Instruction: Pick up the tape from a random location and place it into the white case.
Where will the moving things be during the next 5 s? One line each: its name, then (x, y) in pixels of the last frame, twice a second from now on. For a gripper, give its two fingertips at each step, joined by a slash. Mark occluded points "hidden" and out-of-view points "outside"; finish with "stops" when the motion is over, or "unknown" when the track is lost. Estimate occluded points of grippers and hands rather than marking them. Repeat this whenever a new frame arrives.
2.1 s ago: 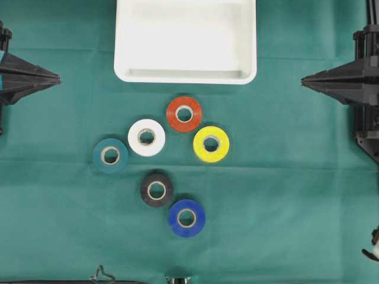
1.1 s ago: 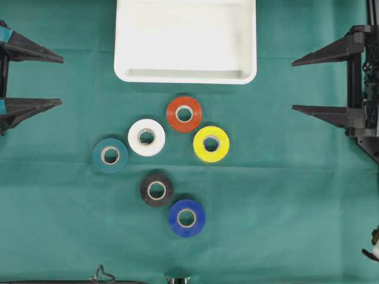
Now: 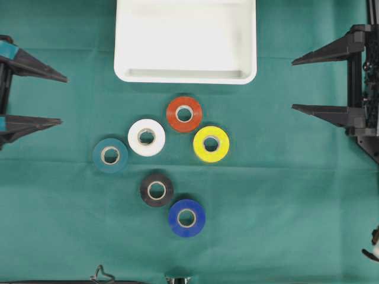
robot's left gripper: (70, 75)/(60, 129) (127, 86)/(119, 139) (156, 92)/(149, 144) (151, 105)/(143, 154) (143, 113)/(136, 159) (139, 115)/(132, 161) (139, 115)/(132, 161) (143, 123)/(136, 165) (145, 129)/(138, 169) (145, 132)/(139, 170) (145, 133)/(139, 170)

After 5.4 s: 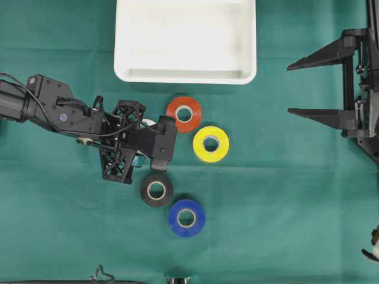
white tape roll: (146, 138) (146, 133) (146, 129) (145, 125) (141, 122) (141, 122) (145, 107) (151, 63) (142, 4) (140, 0) (154, 0)
robot's left gripper: (141, 146)/(139, 155) (143, 146)/(141, 156) (145, 143)/(143, 153) (145, 137)/(142, 148) (137, 131)/(135, 143) (137, 131)/(135, 143) (137, 131)/(135, 143) (155, 73)/(155, 85) (149, 12)/(152, 23) (148, 7)/(151, 18) (152, 7)/(155, 18)

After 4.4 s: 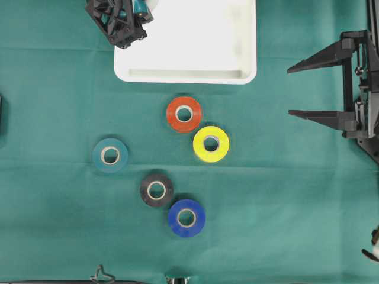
white tape roll: (138, 0) (152, 0) (164, 1) (171, 4) (178, 7) (184, 11) (184, 18) (184, 25) (184, 31) stops
robot's left gripper: (148, 7)/(151, 18) (149, 8)/(152, 18) (182, 4)/(186, 15) (200, 6)/(203, 17) (198, 8)/(201, 19) (190, 25)/(192, 35) (187, 34)/(190, 42) (188, 29)/(193, 50) (186, 21)/(194, 56) (190, 5)/(197, 47) outside/(195, 39)

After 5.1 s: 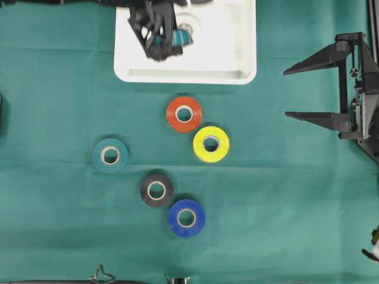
robot's left gripper: (186, 2)/(193, 47) (191, 59)/(188, 105) (144, 51)/(142, 100) (93, 50)/(92, 100) (74, 62)/(73, 110) (74, 63)/(73, 110) (74, 63)/(73, 110) (74, 64)/(73, 110) (74, 64)/(73, 110) (74, 66)/(73, 112) (75, 68)/(73, 115)
robot's right gripper: (288, 117)/(287, 68) (288, 117)/(287, 68) (292, 117)/(290, 68) (295, 117)/(293, 68) (297, 121)/(295, 74) (295, 122)/(293, 76) (292, 125)/(290, 80) (285, 131)/(282, 86) (231, 130)/(230, 84) (172, 132)/(171, 86) (176, 132)/(176, 88)

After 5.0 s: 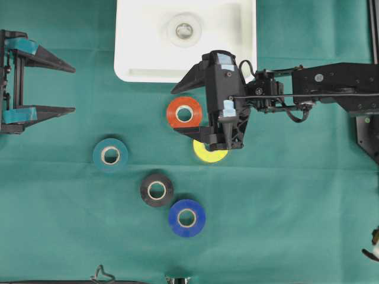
red tape roll: (184, 114) (184, 114) (184, 114) (184, 114) (184, 114) (184, 114) (184, 114) (184, 114) (183, 112) (181, 106) (180, 100)
robot's right gripper: (176, 132)/(176, 88) (182, 134)/(184, 93) (183, 133)/(186, 91) (183, 133)/(186, 91) (182, 136)/(185, 96) (184, 142)/(188, 105) (181, 146)/(184, 110) (182, 136)/(183, 118) (181, 134)/(182, 120) (177, 128)/(179, 113) (179, 121)/(180, 104)

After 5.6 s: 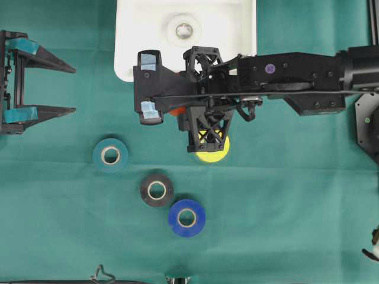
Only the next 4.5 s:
red tape roll: (179, 93) (179, 93) (179, 91) (188, 63) (201, 18) (218, 0) (225, 4) (225, 11) (224, 22) (224, 33)
robot's right gripper: (180, 119)/(181, 102) (180, 119)/(181, 101) (180, 118)/(181, 101) (181, 85)/(184, 67) (193, 20)/(200, 4) (198, 12)/outside (221, 13)/outside (217, 17)/(224, 2) (212, 39)/(218, 25) (212, 48)/(218, 35)

